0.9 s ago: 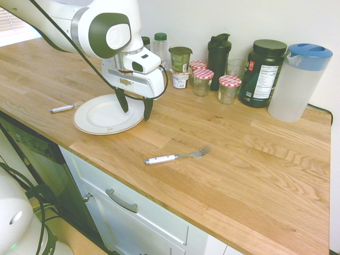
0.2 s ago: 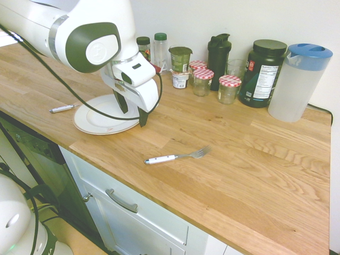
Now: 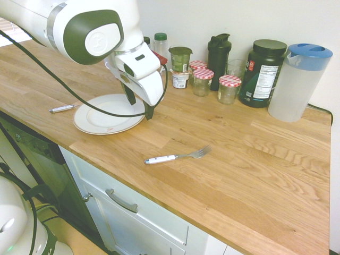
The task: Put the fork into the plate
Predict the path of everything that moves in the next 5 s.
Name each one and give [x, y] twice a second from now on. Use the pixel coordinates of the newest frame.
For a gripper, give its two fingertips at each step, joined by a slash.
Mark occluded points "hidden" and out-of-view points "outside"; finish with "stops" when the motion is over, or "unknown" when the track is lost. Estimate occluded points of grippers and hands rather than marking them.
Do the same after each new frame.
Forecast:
fork with white handle: [178, 156] [178, 156] [178, 156] [178, 156] [178, 156] [178, 156] [177, 155] [176, 153] [182, 154] [177, 138] [136, 108]
gripper: [150, 117]/[135, 103] [162, 130]/[150, 111] [171, 152]/[162, 132] [178, 160]/[169, 139] [178, 160]/[170, 139] [178, 163]/[170, 142] [175, 161]/[171, 151] [171, 156]/[169, 152] [176, 157]/[175, 155] [180, 140]/[179, 138] [125, 103]/[124, 102]

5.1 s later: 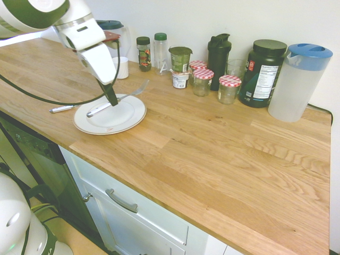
fork with white handle: [118, 99] [100, 104] [93, 99] [100, 97] [105, 99] [109, 104] [112, 103] [113, 105] [114, 107] stops
gripper: [111, 100]/[110, 100] [98, 105]/[97, 105] [92, 99]/[90, 99] [99, 94]/[97, 95] [107, 102]/[104, 102] [110, 103]/[107, 103] [113, 104]/[111, 104] [113, 105]/[111, 105] [116, 107]/[114, 107] stops

